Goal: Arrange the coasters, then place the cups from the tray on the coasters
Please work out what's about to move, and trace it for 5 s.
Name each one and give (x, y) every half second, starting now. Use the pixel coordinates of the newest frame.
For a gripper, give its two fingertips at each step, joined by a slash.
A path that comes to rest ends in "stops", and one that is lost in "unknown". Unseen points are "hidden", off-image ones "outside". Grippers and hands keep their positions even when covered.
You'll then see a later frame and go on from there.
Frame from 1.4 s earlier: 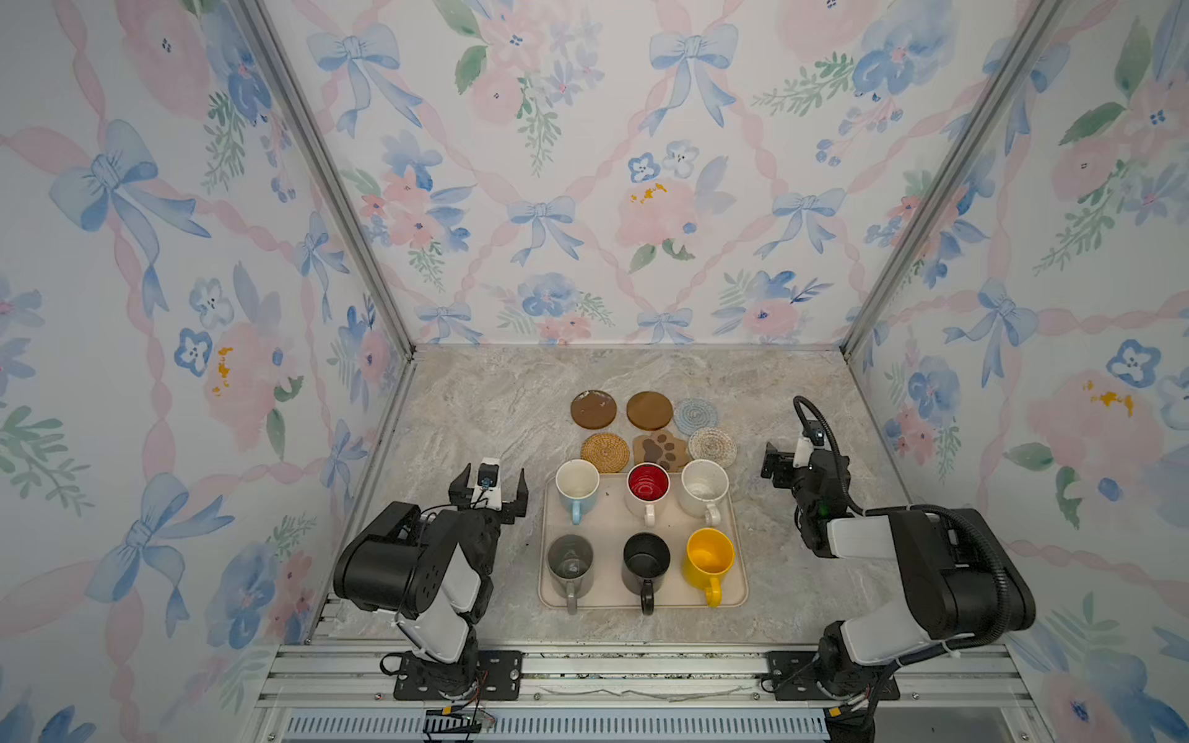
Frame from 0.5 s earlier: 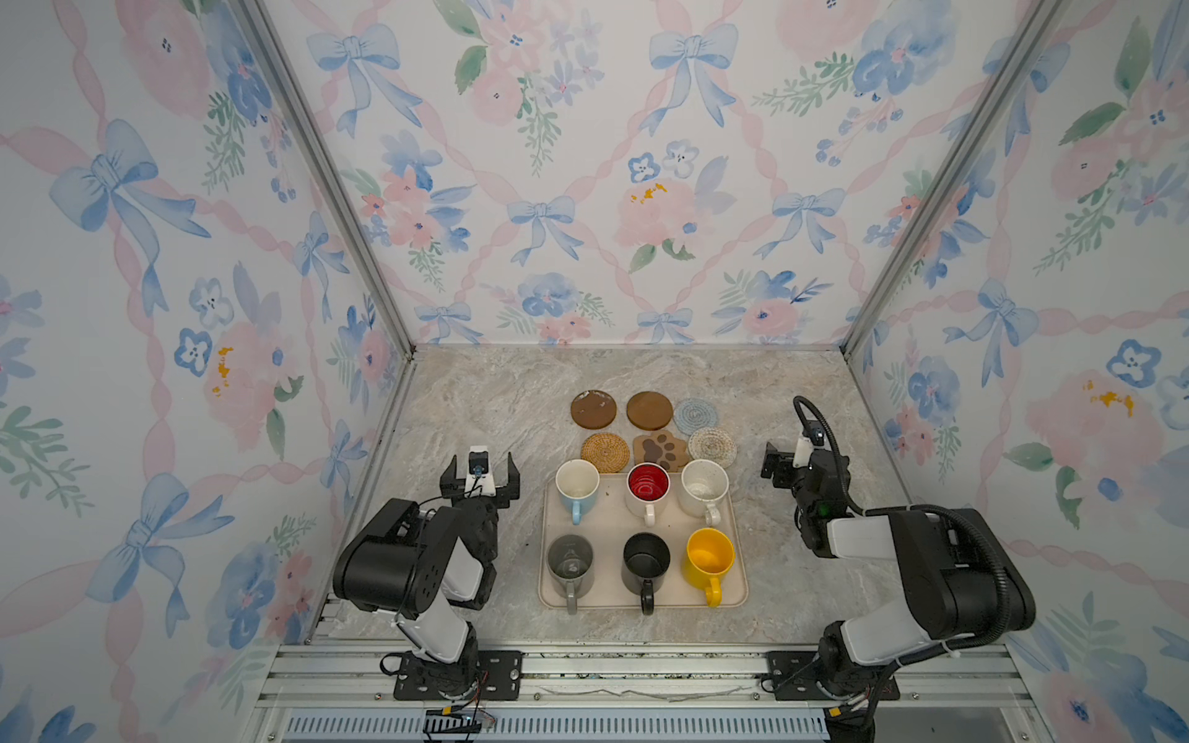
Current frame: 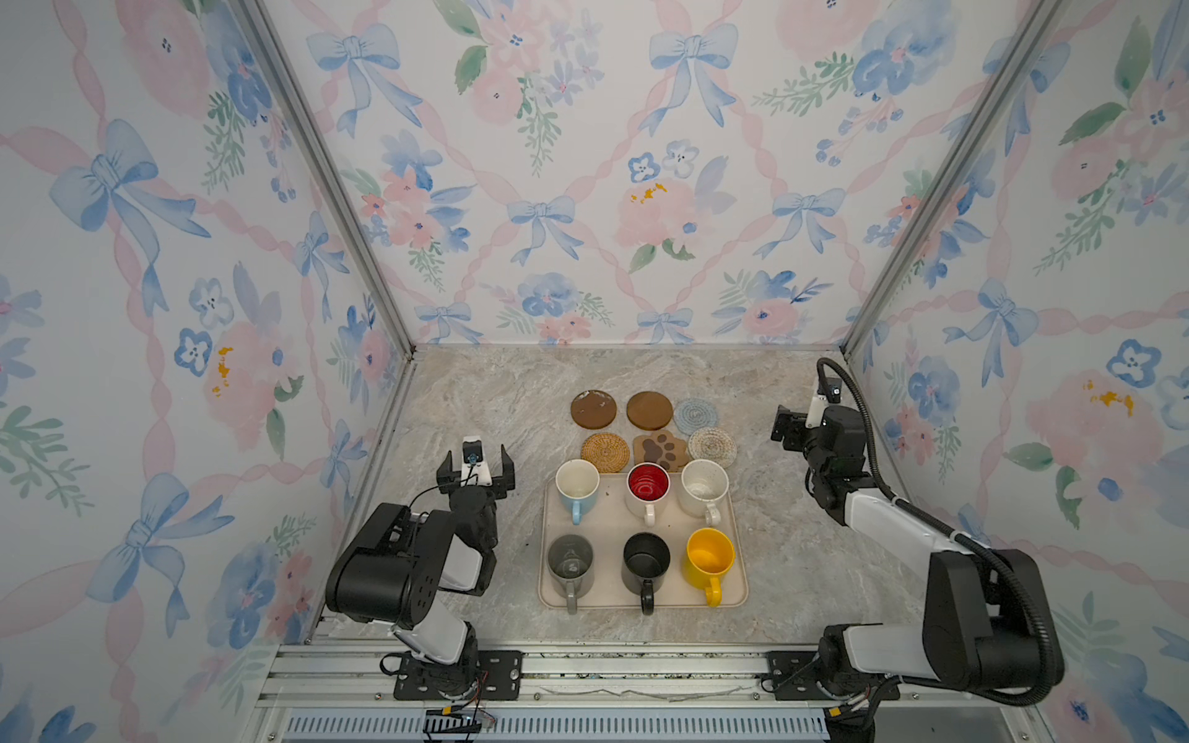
cream woven coaster: (711, 446) (712, 447) (713, 447) (718, 449) (729, 451) (744, 453) (749, 453) (749, 453) (756, 451) (769, 444) (769, 442)
light blue coaster: (695, 416) (695, 416) (695, 416) (697, 418) (703, 422) (711, 426) (713, 427) (713, 427) (719, 431) stops
robot's left gripper: (456, 452)/(502, 448) (440, 422)/(488, 414) (493, 416)/(521, 412) (506, 426)/(532, 421) stops
robot's right gripper: (779, 409)/(825, 414) (750, 402)/(787, 406) (726, 429)/(740, 433) (718, 444)/(733, 448) (733, 446)/(748, 451) (757, 445)/(772, 451) (765, 442)/(777, 447) (743, 449)/(751, 452) (759, 455)/(763, 457) (769, 444)/(774, 446) (749, 433)/(773, 441)

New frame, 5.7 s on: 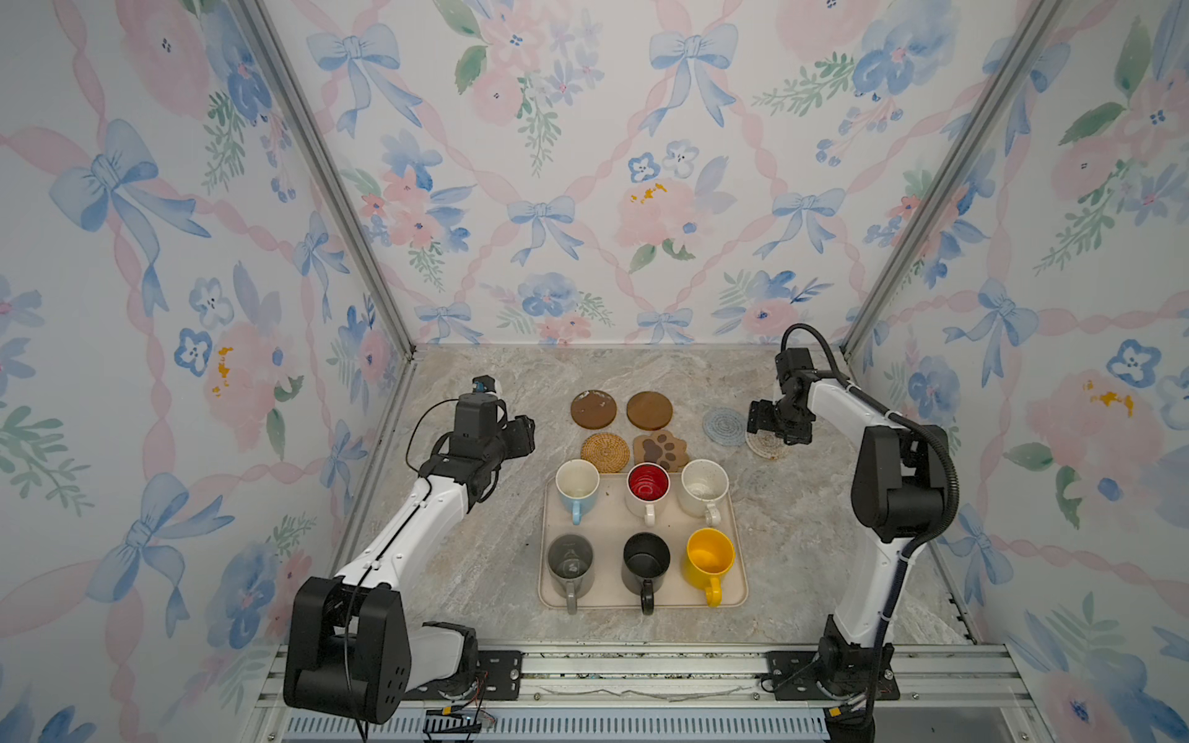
robot's left gripper: (505, 431)/(531, 425) (505, 431)/(532, 425) (505, 431)/(532, 425) (505, 431)/(532, 425) (507, 431)/(533, 426) (507, 432)/(533, 426) (507, 432)/(534, 427) (529, 432)/(554, 428) (535, 434)/(560, 431) stops
robot's right gripper: (749, 430)/(785, 438) (744, 439)/(780, 445) (746, 439)/(778, 445) (754, 435)/(777, 442) (754, 427)/(775, 436) (749, 416)/(773, 428) (752, 398)/(777, 410) (692, 416)/(693, 416) (669, 439)/(669, 439) (666, 449)/(667, 449) (676, 443)/(677, 443)

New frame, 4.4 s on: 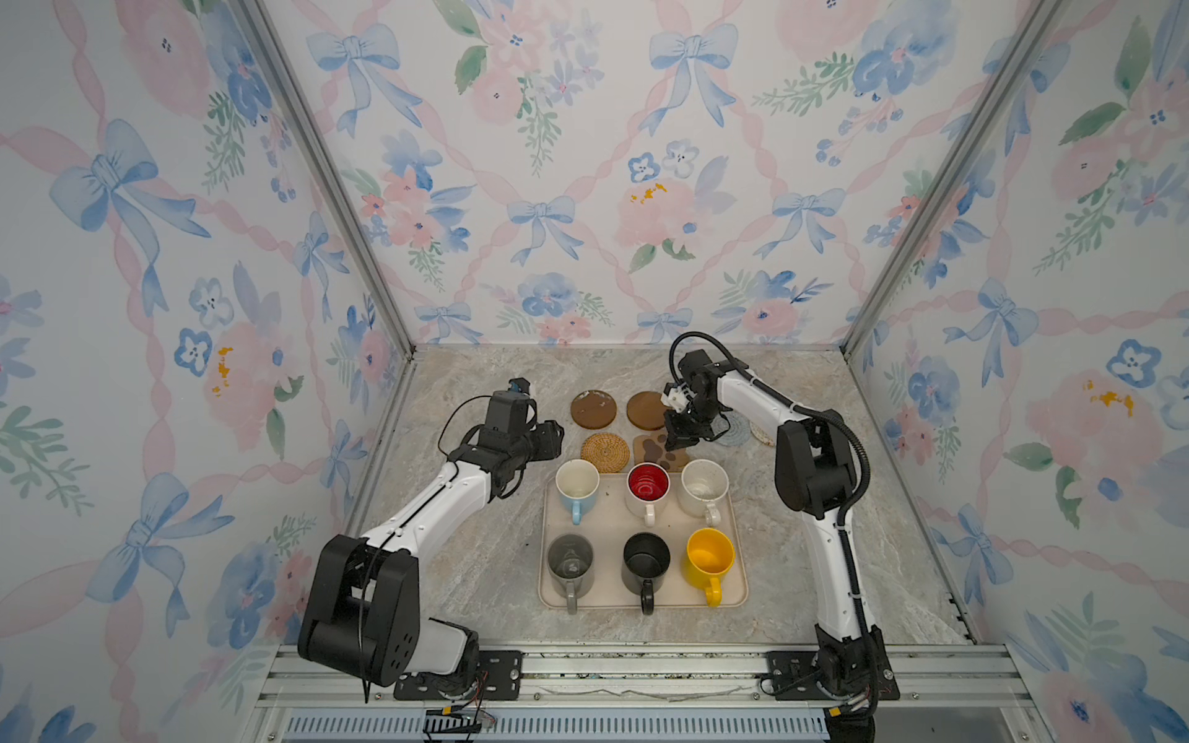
paw-shaped coaster: (660, 451) (667, 444) (675, 436) (677, 429) stops
robot's left gripper: (537, 436)/(561, 433) (538, 437)/(562, 433) (538, 437)/(562, 433) (538, 437)/(562, 433) (538, 437)/(562, 433) (541, 429)/(563, 426) (570, 390)/(596, 392) (588, 383)/(616, 390) (586, 398)/(616, 408) stops
robot's right gripper: (666, 449)/(667, 449) (673, 446)/(673, 446) (683, 433)/(683, 433) (687, 421)/(687, 421) (687, 420)/(688, 420) (689, 401)/(690, 402) (686, 409)/(692, 412) (685, 422)/(704, 429) stops

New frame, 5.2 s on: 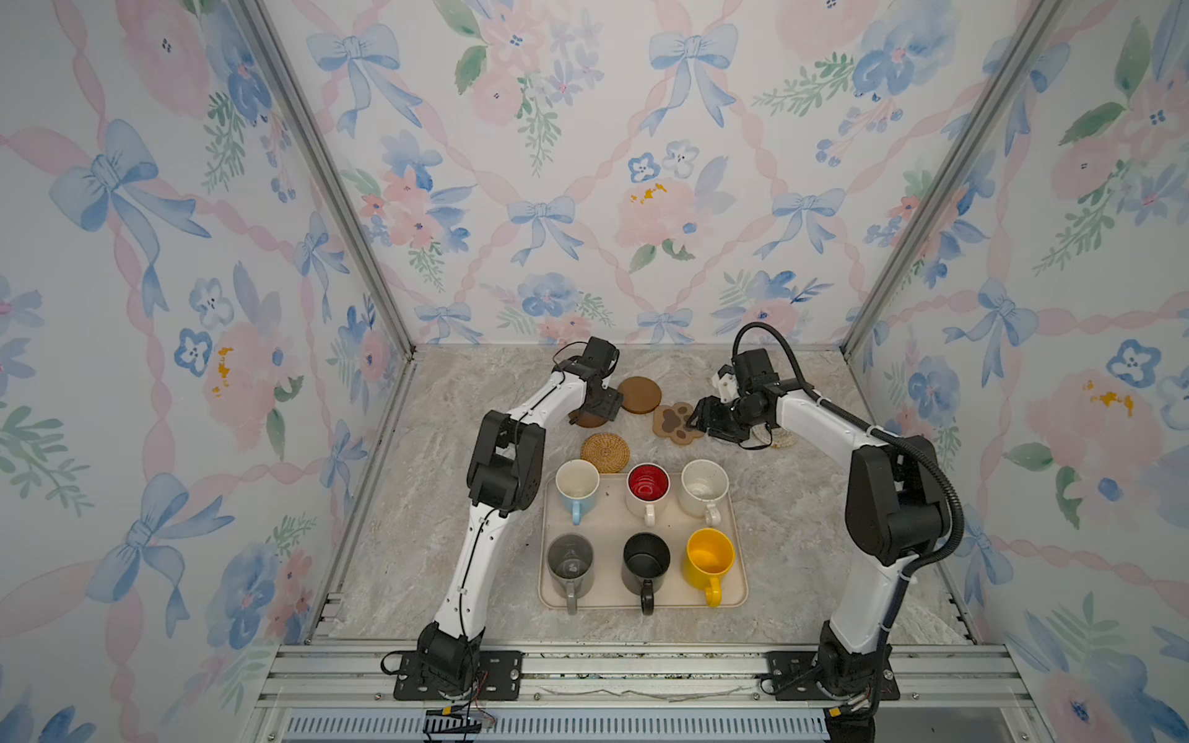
brown wooden coaster: (637, 394) (637, 394) (637, 394) (637, 394) (637, 394) (637, 394) (637, 394) (637, 394) (633, 395) (617, 400) (596, 406)
dark brown scuffed coaster: (591, 409) (573, 410) (556, 411) stops
robot's left gripper: (582, 399)/(613, 410) (564, 402)/(594, 410) (548, 407)/(578, 412) (537, 414)/(567, 416) (533, 422)/(562, 421) (532, 419)/(563, 418) (536, 406)/(562, 404) (547, 399)/(563, 397) (554, 393)/(556, 393) (554, 403)/(557, 403) (549, 407)/(552, 406)
robot's right gripper: (686, 425)/(707, 432) (686, 425)/(707, 432) (686, 426)/(707, 433) (686, 426)/(707, 433) (685, 420)/(706, 428) (668, 371)/(685, 378) (665, 373)/(678, 381) (657, 379)/(666, 389) (652, 379)/(658, 388) (631, 388)/(636, 395) (613, 399)/(618, 404)

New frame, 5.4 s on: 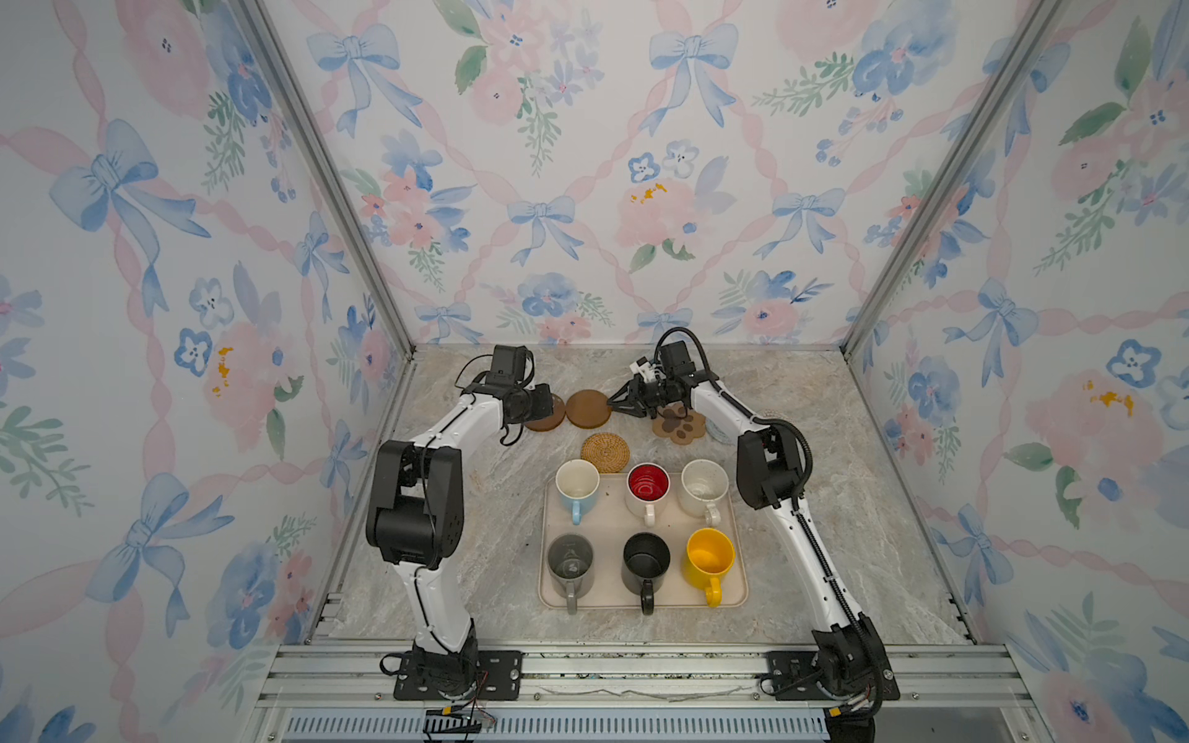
tan rattan coaster: (604, 453) (604, 453) (604, 453) (604, 453) (604, 453) (604, 453) (604, 453) (610, 443) (618, 428) (621, 417) (626, 413)
robot's left gripper: (546, 406)/(549, 405) (546, 402)/(549, 402) (546, 403)/(549, 402) (543, 402)/(546, 401) (538, 412)/(541, 412) (533, 422)/(537, 421) stops
robot's right gripper: (606, 403)/(610, 408) (596, 409)/(601, 415) (601, 411)/(607, 416) (620, 405)/(620, 405) (619, 450)/(619, 450) (619, 455)/(619, 455) (612, 457)/(613, 457) (615, 453)/(615, 453) (623, 432)/(624, 432) (627, 421)/(628, 421) (632, 417)/(633, 417)

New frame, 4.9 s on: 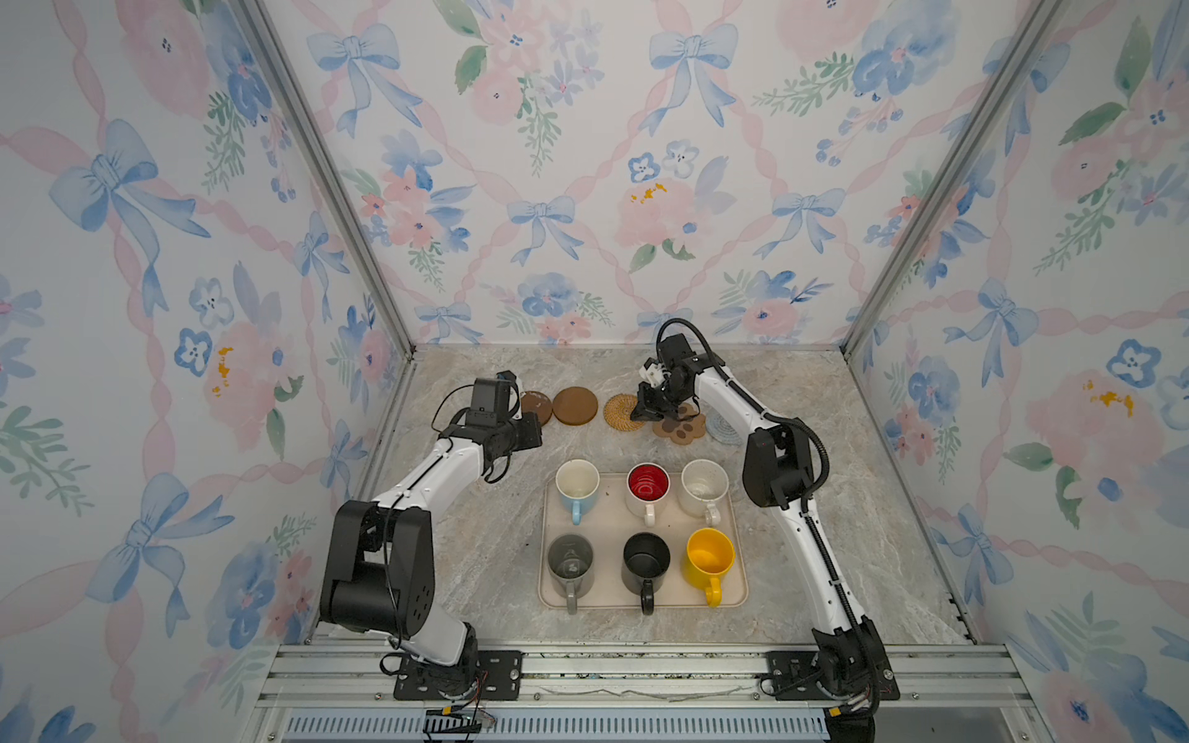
robot's left gripper: (534, 430)/(539, 429) (534, 430)/(539, 429) (534, 430)/(539, 429) (534, 426)/(538, 425) (556, 362)/(562, 361) (564, 382)/(571, 380) (558, 384)/(567, 381) (559, 391)/(568, 388) (562, 395)/(570, 392) (568, 401)/(576, 398) (571, 407)/(579, 405)
robot's right gripper: (632, 417)/(633, 417) (635, 421)/(635, 421) (636, 422)/(637, 423) (634, 404)/(634, 404) (648, 407)/(649, 407) (675, 418)/(675, 418) (681, 421)/(681, 421) (677, 423)/(678, 423) stops

